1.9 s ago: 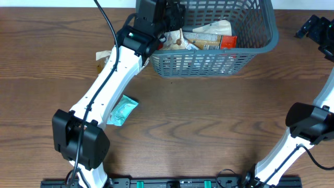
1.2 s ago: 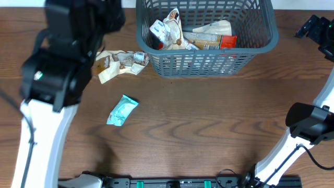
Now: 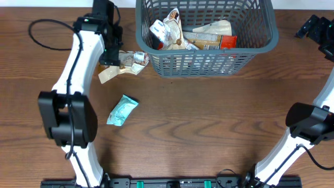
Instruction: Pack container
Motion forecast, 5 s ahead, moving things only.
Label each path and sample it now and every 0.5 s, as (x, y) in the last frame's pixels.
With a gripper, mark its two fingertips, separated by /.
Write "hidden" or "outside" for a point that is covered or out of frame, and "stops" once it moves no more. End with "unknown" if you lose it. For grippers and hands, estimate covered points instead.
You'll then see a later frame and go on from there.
cream and brown snack pouch: (121, 64) (121, 64) (121, 65) (123, 69) (120, 68) (142, 36) (171, 7) (181, 11) (183, 14) (189, 27) (190, 27)
robot's left gripper: (118, 58)/(120, 36) (121, 63)/(122, 42) (123, 74)/(125, 55) (125, 70)/(125, 66) (122, 70)/(123, 69) outside outside (190, 3)/(192, 3) (183, 12)/(187, 11) (178, 10)/(192, 8) outside

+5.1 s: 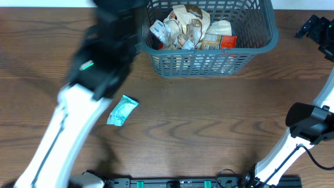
teal packet: (122, 110) (122, 110) (122, 110) (122, 110) (122, 110) (122, 111) (120, 109) (114, 109) stops
robot's left gripper: outside (82, 38)/(111, 29) (90, 95)/(87, 67) (122, 104)/(117, 81) (127, 103)/(121, 84) (124, 102)/(117, 85) (121, 106)/(118, 88) (113, 102)/(117, 82) (108, 91)/(123, 74) (80, 95)/(105, 95) (102, 104)/(123, 108)

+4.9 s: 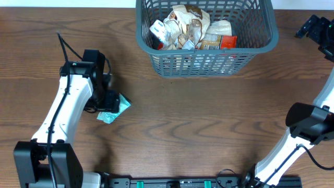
cream and brown snack pouch: (190, 27) (190, 27) (190, 27) (190, 27) (190, 27) (190, 27) (190, 27) (190, 27) (192, 28) (198, 34) (207, 37)
teal packet: (114, 109) (114, 109) (114, 109) (115, 109) (116, 108) (121, 89) (130, 52) (148, 2) (191, 6) (194, 15) (190, 27)
robot's left gripper: (97, 104)/(119, 107) (104, 100)/(125, 106) (106, 106)/(126, 112) (106, 106)/(126, 111) (108, 110)/(124, 113) (117, 107)/(118, 107) (130, 41)/(131, 40) outside outside (178, 10)/(199, 12) outside

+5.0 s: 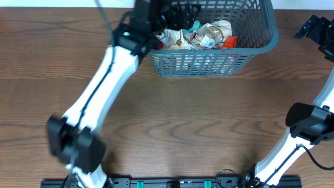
robot's left gripper: outside/(196, 1) (78, 38)/(122, 47) (57, 108)/(99, 117) (57, 112)/(98, 121) (53, 104)/(95, 111) (55, 104)/(93, 104) (67, 99)/(102, 99) (67, 107)/(98, 105) (72, 108)/(100, 104) stops

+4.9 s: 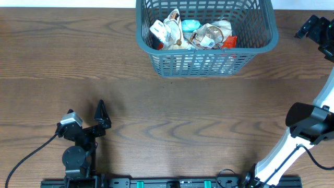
robot's right gripper: (298, 37)/(323, 55) (298, 37)/(323, 55) (298, 37)/(323, 55) (298, 36)/(323, 55) (291, 31)/(323, 47) (294, 40)/(329, 56) (277, 64)/(308, 73) (253, 87)/(284, 89) (247, 95)/(275, 97) (240, 100)/(269, 100) (235, 105)/(263, 105)

